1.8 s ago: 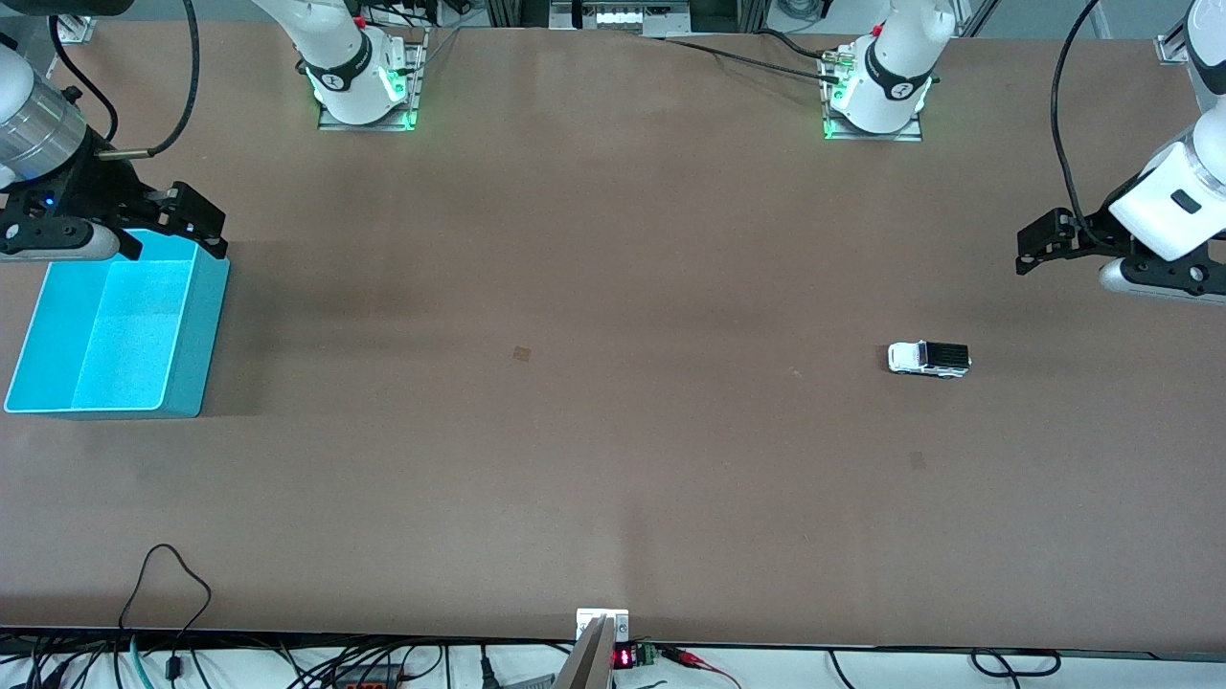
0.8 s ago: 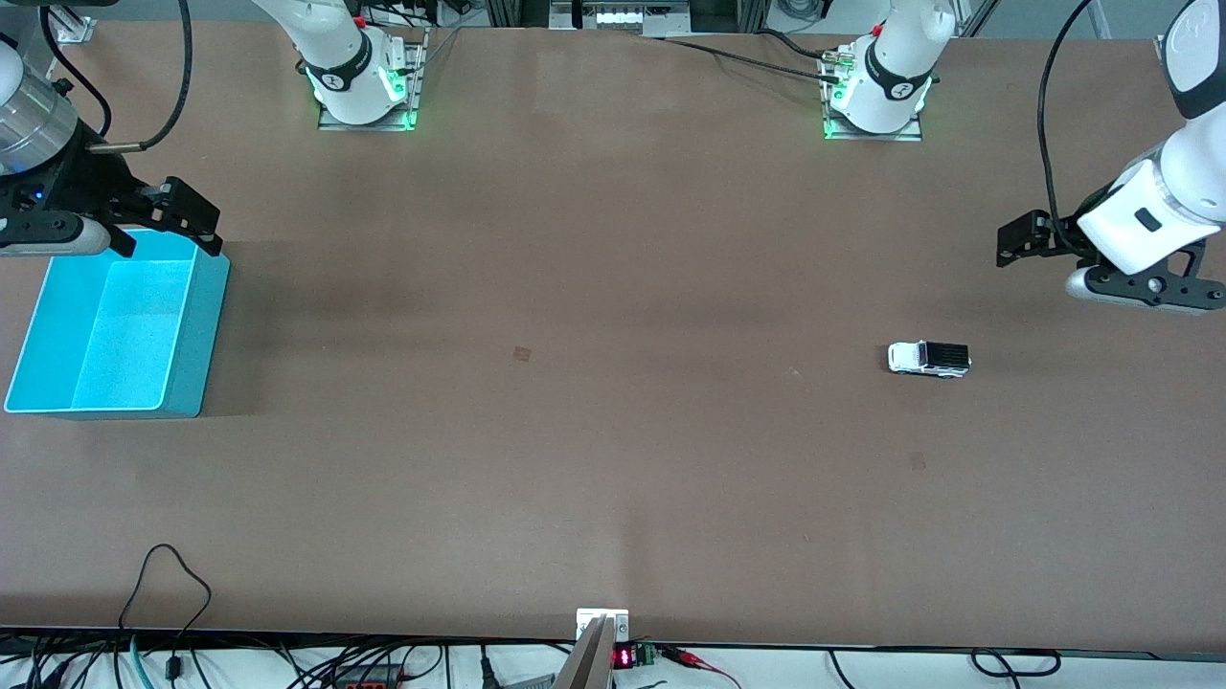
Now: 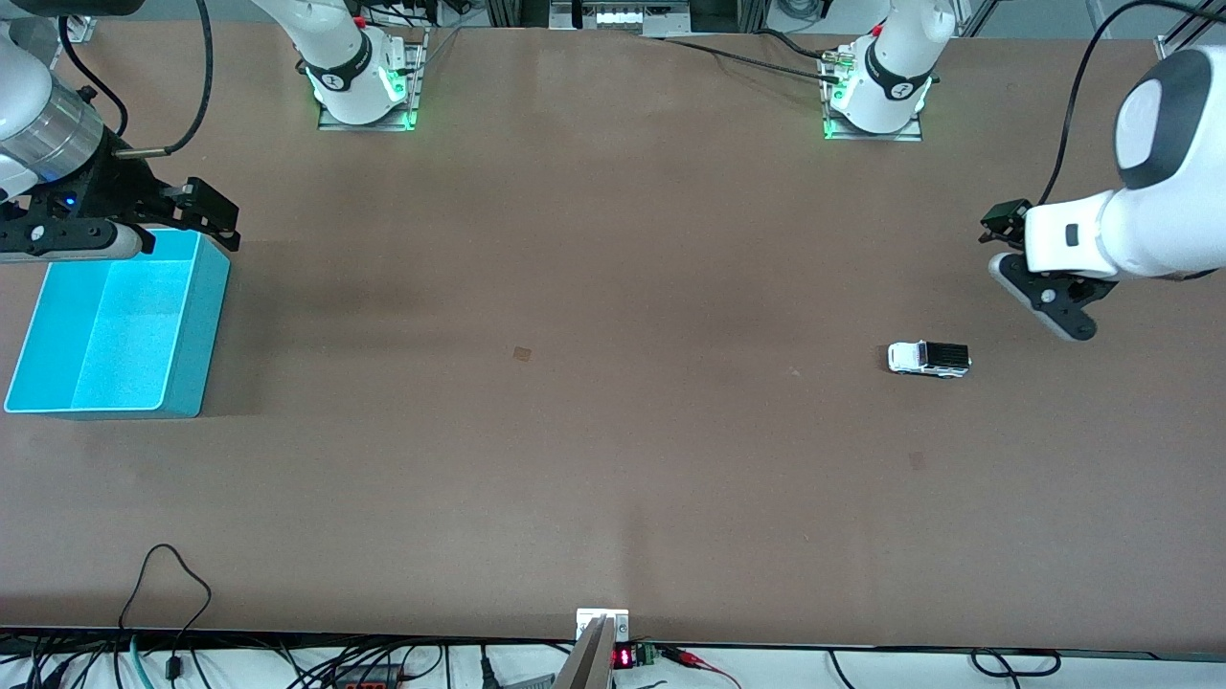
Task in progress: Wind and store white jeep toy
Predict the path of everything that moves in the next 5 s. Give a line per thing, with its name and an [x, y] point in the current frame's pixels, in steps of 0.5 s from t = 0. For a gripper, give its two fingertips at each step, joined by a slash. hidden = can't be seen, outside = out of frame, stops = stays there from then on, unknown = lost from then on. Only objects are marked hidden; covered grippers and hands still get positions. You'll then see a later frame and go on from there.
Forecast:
white jeep toy: [929, 358] [929, 358] [929, 358] [929, 358] [929, 358] [929, 358] [948, 358] [1001, 353] [1038, 350] [1042, 349] [1005, 347]
robot's left gripper: [987, 236]/[1037, 280] [959, 286]/[985, 338] [946, 318]/[957, 368] [933, 336]/[939, 373] [933, 342]/[936, 368] [932, 341]/[937, 366] [950, 340]/[956, 365] [1014, 336]/[1019, 361] [1047, 334]/[1052, 360] [1046, 329]/[1051, 360] [1052, 316]/[1056, 365]

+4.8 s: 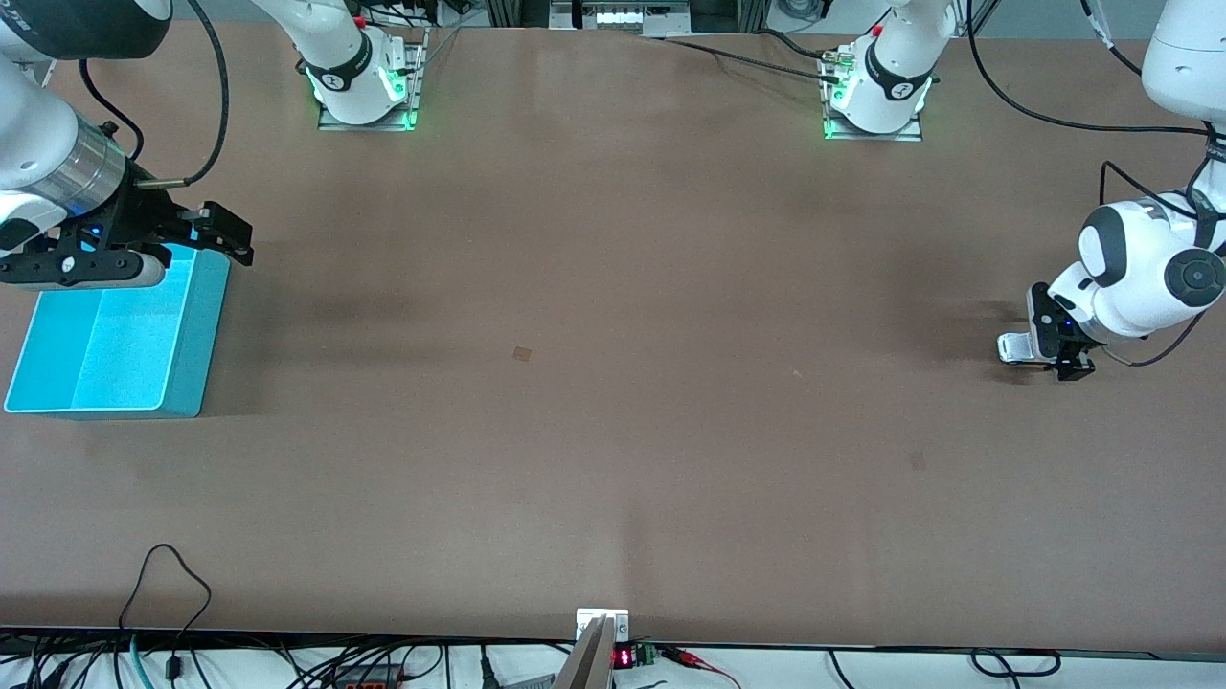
white jeep toy: [1038, 348] [967, 346] [895, 343] [764, 339] [625, 336] [485, 331] [363, 328] [298, 325] [264, 323] stops
robot's left gripper: [1042, 320]/[1049, 365] [1074, 309]/[1080, 362] [1059, 316]/[1086, 369] [1042, 301]/[1095, 344] [1034, 298]/[1108, 321] [1034, 281]/[1111, 278] [1021, 262]/[1096, 258] [1017, 259]/[1093, 260] stops

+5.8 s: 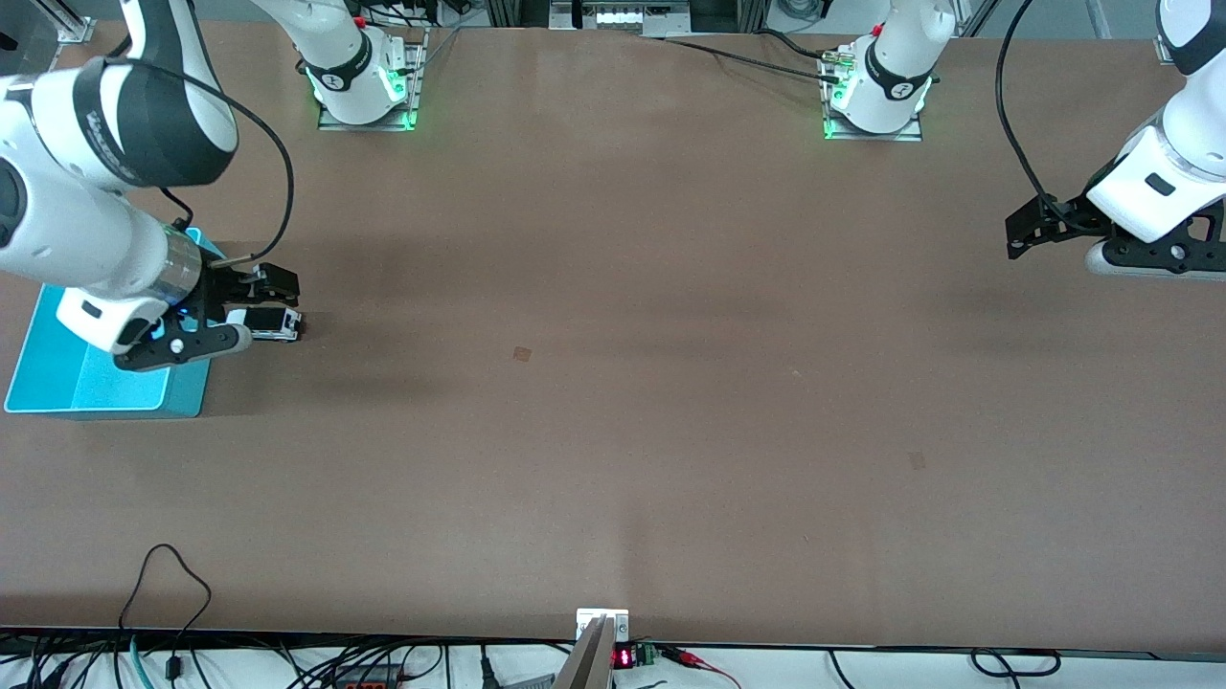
white jeep toy: [264, 323] [264, 323] [264, 323] [264, 323] [264, 323] [266, 325] [274, 336] [246, 347] [184, 342] [120, 317] [95, 298]
robot's right gripper: [226, 315]/[292, 299] [243, 346]/[289, 304] [254, 364]/[279, 314] [254, 350]/[274, 304] [257, 343]/[276, 299] [261, 334]/[274, 305] [279, 342]/[289, 318] [235, 360]/[257, 338] [160, 352]/[190, 336] [101, 327]/[135, 320] [54, 296]/[86, 296]

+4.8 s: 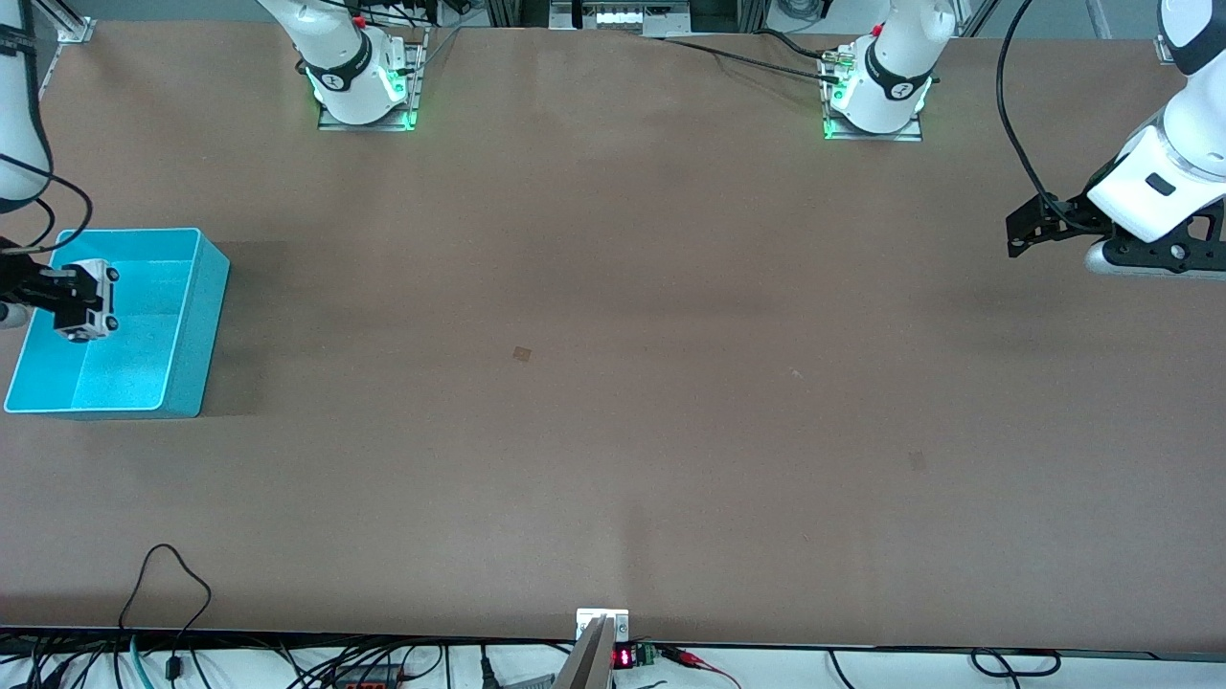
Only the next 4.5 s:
white jeep toy: [86, 300] [105, 295] [129, 298] [140, 302] stops
robot's right gripper: [65, 309]/[100, 306] [81, 299]/[110, 299] [113, 303]/[140, 305] [113, 306]/[150, 308] [76, 315]/[133, 312] [82, 316]/[147, 303] [105, 309]/[174, 294] [115, 273]/[189, 265] [93, 279]/[169, 274] [108, 278]/[186, 272]

